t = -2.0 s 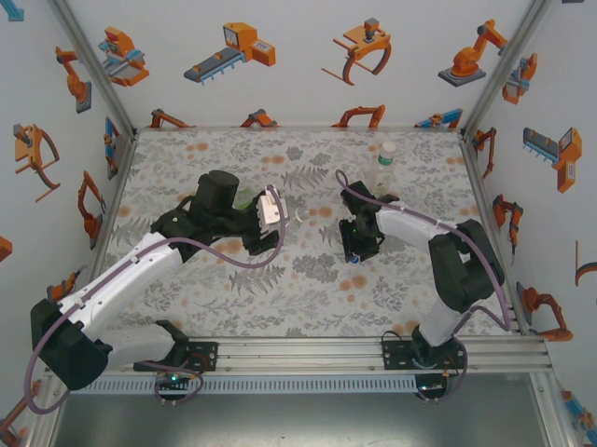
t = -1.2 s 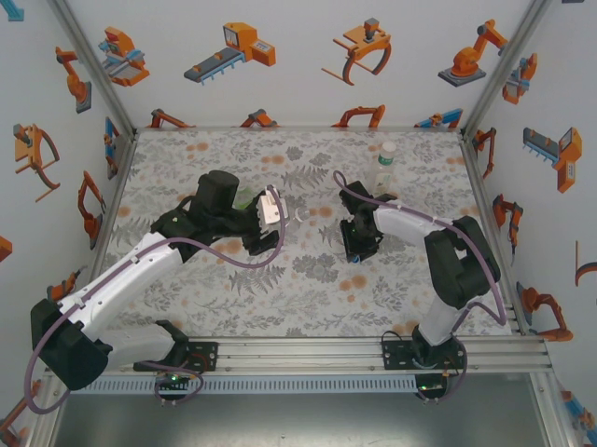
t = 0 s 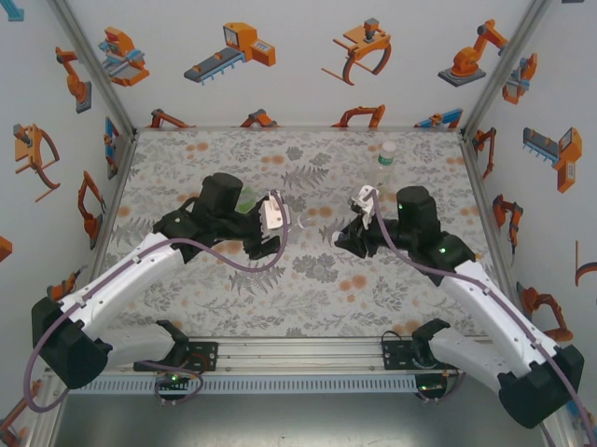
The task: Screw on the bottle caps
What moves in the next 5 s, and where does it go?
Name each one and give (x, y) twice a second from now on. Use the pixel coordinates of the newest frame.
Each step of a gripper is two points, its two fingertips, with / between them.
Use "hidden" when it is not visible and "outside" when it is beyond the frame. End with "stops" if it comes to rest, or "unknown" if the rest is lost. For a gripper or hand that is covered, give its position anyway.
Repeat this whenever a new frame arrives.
clear plastic bottle: (271, 247) (274, 256) (275, 260) (275, 261) (274, 262) (273, 261) (270, 257) (269, 257) (272, 255) stops
blue and white bottle cap: (337, 237) (331, 237) (323, 240) (319, 242) (317, 242) (314, 241) (307, 235) (305, 233) (309, 230) (312, 229) (314, 231)
robot's left gripper: (289, 222)/(292, 243) (296, 232)/(296, 254) (298, 238)/(297, 260) (299, 240)/(298, 262) (298, 244)/(296, 266) (294, 238)/(294, 260) (286, 234)/(288, 256) (284, 235)/(287, 256) (294, 229)/(296, 250) stops
robot's right gripper: (331, 232)/(336, 222) (329, 239)/(330, 225) (320, 246)/(319, 231) (315, 246)/(314, 231) (312, 253)/(310, 239) (308, 239)/(310, 226) (305, 217)/(311, 217) (304, 216)/(310, 220) (305, 209)/(317, 210) (318, 217)/(328, 204) (314, 244)/(317, 219)

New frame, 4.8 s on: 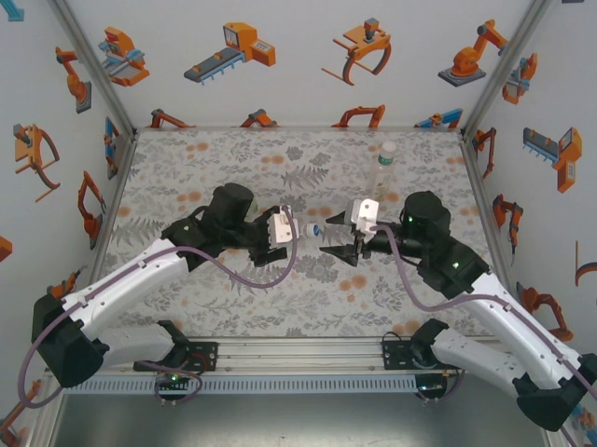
blue and white bottle cap: (313, 230) (315, 233) (315, 234) (317, 237) (318, 244) (316, 246) (314, 246) (312, 244) (311, 240) (309, 235) (308, 230)
robot's left gripper: (295, 230)/(297, 252) (297, 233)/(298, 255) (297, 233)/(298, 255) (298, 235)/(299, 257) (301, 244)/(299, 266) (301, 246)/(298, 268) (299, 248)/(297, 270) (298, 244)/(296, 267) (296, 239)/(296, 262) (292, 231)/(294, 253) (291, 232)/(295, 253)
robot's right gripper: (318, 242)/(323, 218) (311, 242)/(313, 220) (310, 241)/(311, 223) (311, 242)/(311, 227) (316, 253)/(315, 237) (313, 254)/(312, 238) (310, 255)/(308, 240) (309, 252)/(307, 236) (306, 238)/(309, 224) (309, 215)/(315, 212) (313, 213)/(320, 217)

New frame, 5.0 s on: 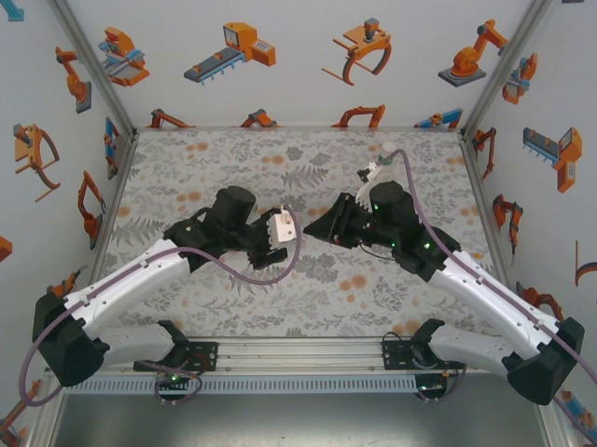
blue and white bottle cap: (308, 230) (312, 230) (315, 231) (317, 241) (317, 242) (317, 242) (316, 241) (313, 236) (306, 227) (302, 223) (307, 230)
robot's left gripper: (291, 232)/(295, 253) (294, 229)/(297, 250) (298, 232)/(299, 254) (302, 242)/(301, 264) (302, 243)/(301, 265) (302, 243)/(301, 265) (302, 243)/(301, 265) (297, 234)/(298, 256) (291, 223)/(295, 245) (287, 227)/(291, 249) (292, 230)/(294, 252)
robot's right gripper: (313, 213)/(320, 217) (312, 210)/(324, 214) (318, 212)/(332, 203) (318, 249)/(320, 221) (312, 250)/(312, 228) (312, 248)/(312, 231) (310, 246)/(310, 231) (308, 233)/(311, 219) (309, 206)/(316, 202) (306, 207)/(313, 211) (309, 208)/(321, 213)

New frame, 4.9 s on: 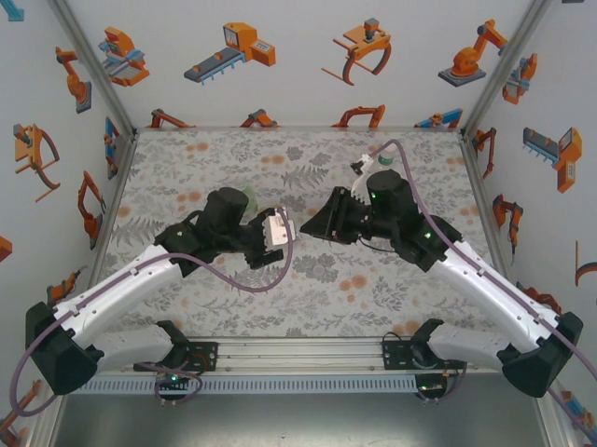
clear plastic bottle: (271, 255) (272, 256) (275, 259) (275, 261) (275, 262) (272, 256) (271, 252) (275, 257) (279, 264) (283, 273) (282, 275)
blue and white bottle cap: (306, 229) (311, 231) (314, 236) (315, 240) (315, 240) (308, 231) (305, 225) (311, 231) (320, 243) (322, 258) (320, 260)
robot's left gripper: (289, 230)/(292, 252) (293, 230)/(296, 252) (299, 236)/(299, 259) (300, 239)/(300, 262) (300, 240)/(300, 262) (295, 234)/(296, 256) (289, 225)/(294, 246) (295, 229)/(298, 251) (308, 249)/(304, 270) (309, 272)/(300, 288) (308, 275)/(298, 290)
robot's right gripper: (308, 210)/(317, 215) (318, 202)/(332, 197) (314, 247)/(316, 221) (310, 250)/(309, 230) (309, 248)/(308, 233) (303, 224)/(308, 214) (309, 205)/(316, 209) (311, 206)/(324, 208) (321, 235)/(330, 216) (324, 266)/(322, 241) (317, 267)/(314, 246)

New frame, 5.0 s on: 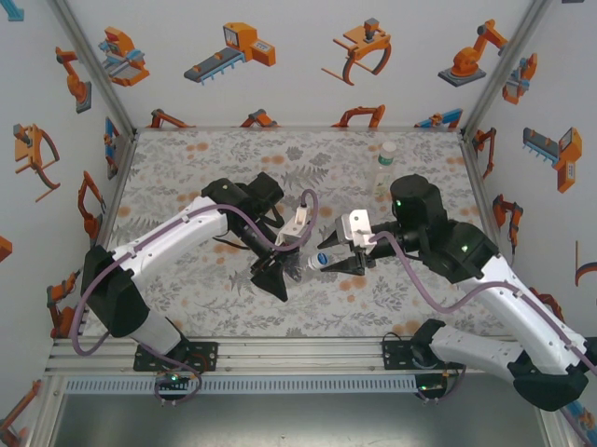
clear plastic bottle: (282, 275) (281, 275) (275, 265) (273, 249) (270, 244) (268, 248) (271, 245) (275, 248) (278, 257) (279, 264) (278, 264)
blue and white bottle cap: (320, 260) (319, 260) (315, 245) (310, 223) (301, 215) (298, 218) (301, 217) (311, 222) (316, 233) (318, 241) (317, 242)
robot's left gripper: (308, 275)/(298, 290) (308, 275)/(297, 290) (302, 258)/(297, 278) (296, 224)/(298, 245) (283, 220)/(289, 241) (280, 220)/(286, 241) (287, 215)/(293, 236) (293, 220)/(297, 242) (305, 243)/(303, 264) (305, 248)/(302, 269) (305, 248)/(302, 269)
robot's right gripper: (317, 267)/(314, 246) (314, 264)/(312, 250) (310, 244)/(312, 231) (314, 201)/(322, 199) (307, 198)/(314, 202) (301, 201)/(308, 205) (301, 200)/(313, 205) (318, 200)/(333, 197) (318, 247)/(319, 222) (311, 251)/(310, 228) (309, 248)/(308, 231)

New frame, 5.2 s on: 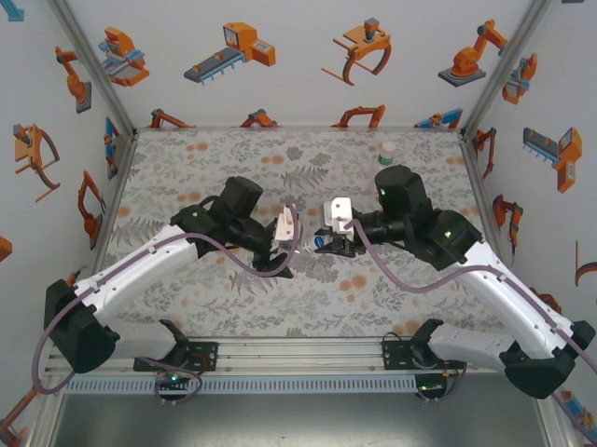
clear plastic bottle: (278, 264) (273, 261) (270, 249) (271, 246) (274, 249) (278, 257) (278, 258) (278, 258) stops
blue and white bottle cap: (316, 242) (310, 237) (303, 222) (303, 217) (309, 223) (314, 234) (314, 235) (314, 235) (315, 236) stops
robot's left gripper: (305, 248)/(301, 269) (297, 239)/(297, 261) (288, 221)/(292, 243) (289, 220)/(294, 241) (293, 221)/(297, 243) (303, 237)/(302, 259) (303, 238)/(302, 260) (303, 239)/(302, 261) (302, 238)/(301, 260) (302, 238)/(301, 260) (302, 244)/(300, 266)
robot's right gripper: (309, 247)/(308, 232) (303, 230)/(306, 219) (305, 200)/(312, 203) (307, 200)/(318, 204) (317, 202)/(331, 196) (314, 245)/(316, 218) (309, 245)/(310, 222) (308, 241)/(309, 222) (307, 240)/(307, 222) (307, 239)/(307, 224) (307, 245)/(306, 230)

